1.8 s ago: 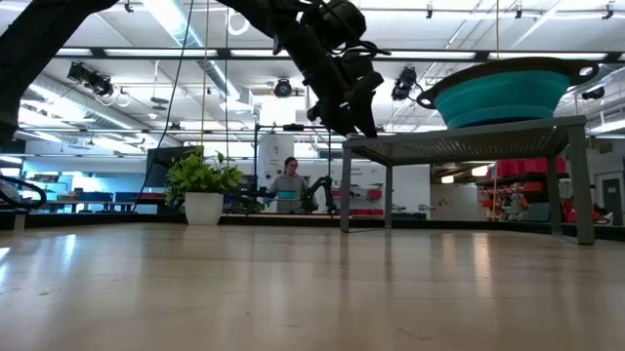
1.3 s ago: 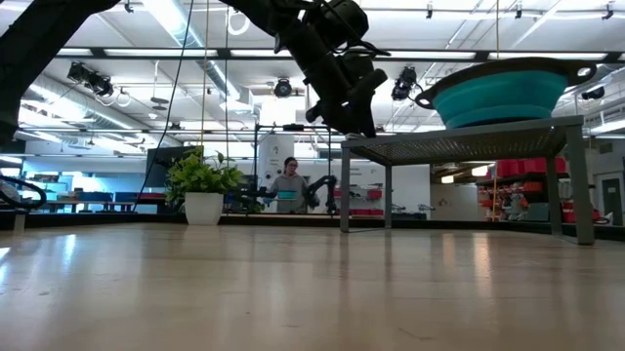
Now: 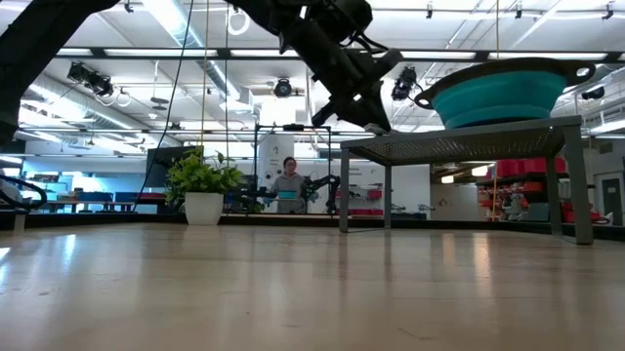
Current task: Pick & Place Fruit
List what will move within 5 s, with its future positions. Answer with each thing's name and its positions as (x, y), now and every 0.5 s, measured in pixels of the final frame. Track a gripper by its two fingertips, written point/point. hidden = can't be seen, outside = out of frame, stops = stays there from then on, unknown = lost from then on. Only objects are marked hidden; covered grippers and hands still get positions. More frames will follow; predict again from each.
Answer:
robot's left gripper: (381, 133)/(386, 130) (380, 130)/(386, 126) (378, 129)/(385, 125) (380, 129)/(390, 123) (373, 134)/(380, 132) (355, 67)/(360, 63) (295, 50)/(299, 50) (305, 97)/(305, 95) (324, 119)/(323, 118) (340, 113)/(340, 114) (347, 110)/(346, 111)

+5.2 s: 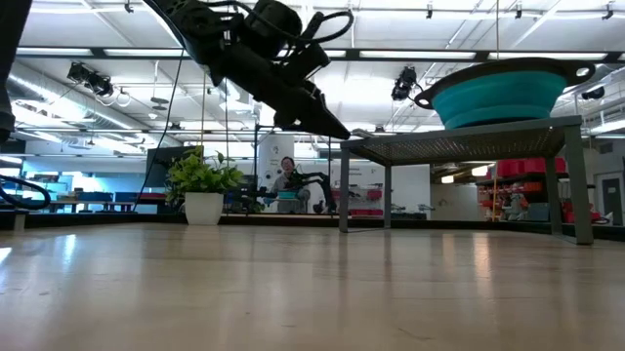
robot's left gripper: (349, 133)/(349, 134) (349, 130)/(349, 131) (349, 128)/(349, 128) (357, 139)/(357, 139) (360, 132)/(360, 132) (367, 121)/(367, 121) (367, 121)/(367, 121) (354, 127)/(354, 127) (364, 134)/(364, 135) (370, 130)/(370, 131) (371, 125)/(372, 126)

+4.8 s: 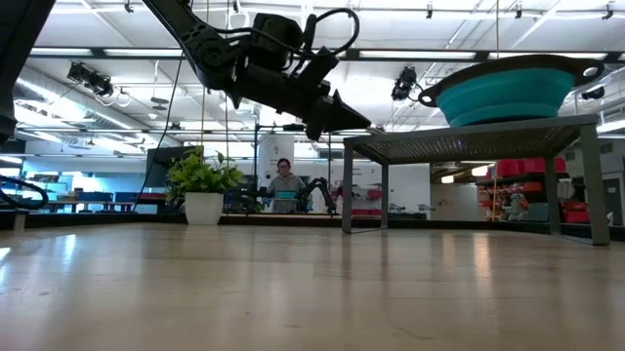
robot's left gripper: (370, 124)/(370, 124) (374, 124)/(374, 124) (379, 117)/(379, 117) (372, 128)/(372, 128) (377, 125)/(378, 125) (378, 124)/(378, 124) (382, 125)/(383, 125) (378, 118)/(378, 119) (357, 94)/(358, 94) (341, 87)/(357, 80) (353, 118)/(373, 112)

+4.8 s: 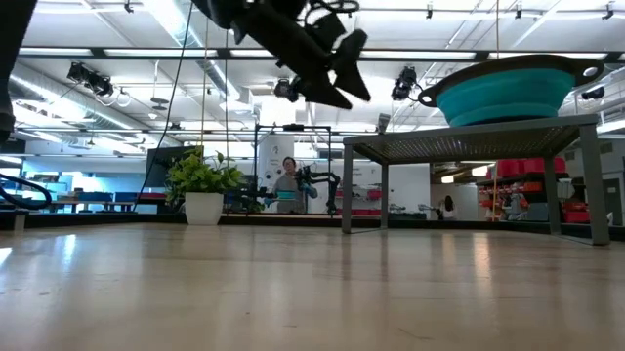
wrapped plastic utensil: (382, 126) (382, 126) (382, 126) (369, 146) (334, 196) (308, 227) (298, 240) (298, 240) (298, 240) (291, 239) (284, 237)
gray metal shelf: (476, 179) (476, 179) (476, 179) (475, 179) (470, 179) (460, 179) stops
teal colander: (509, 90) (509, 90) (509, 90) (508, 90) (503, 89) (495, 89) stops
robot's left gripper: (351, 104)/(369, 96) (357, 123)/(378, 116) (365, 134)/(387, 125) (368, 140)/(392, 134) (363, 139)/(383, 137) (341, 46)/(355, 37) (268, 121)/(279, 116) (283, 190)/(300, 183) (285, 221)/(303, 224) (285, 234)/(303, 240) (294, 243)/(306, 247)

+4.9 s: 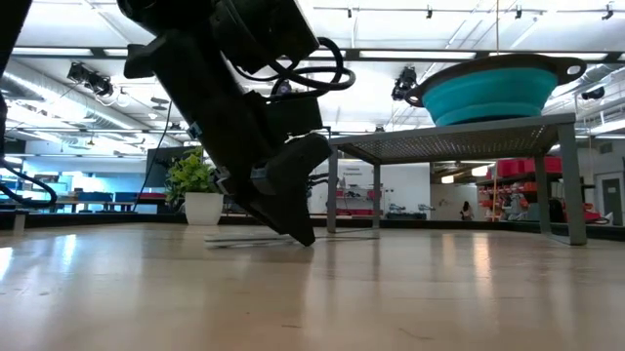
wrapped plastic utensil: (285, 239) (278, 232) (277, 175) (320, 87) (352, 62) (365, 82) (374, 111) (379, 129) (378, 131) (377, 134) hidden
robot's left gripper: (293, 241)/(308, 247) (300, 243)/(302, 244) (293, 187)/(296, 187) (311, 79)/(314, 77) (348, 68)/(351, 65) (371, 77)/(375, 74) (381, 100)/(384, 98) (388, 120)/(392, 118) (383, 121)/(388, 118) (387, 132)/(391, 130) (389, 121)/(397, 116)

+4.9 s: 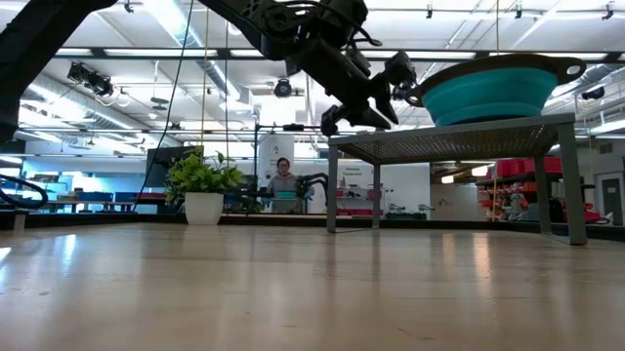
robot's left gripper: (390, 126)/(396, 122) (363, 78)/(372, 72) (323, 43)/(327, 36) outside outside outside outside (203, 1)/(203, 1) (201, 19)/(200, 19) (182, 40)/(181, 40) (175, 41)/(175, 41)

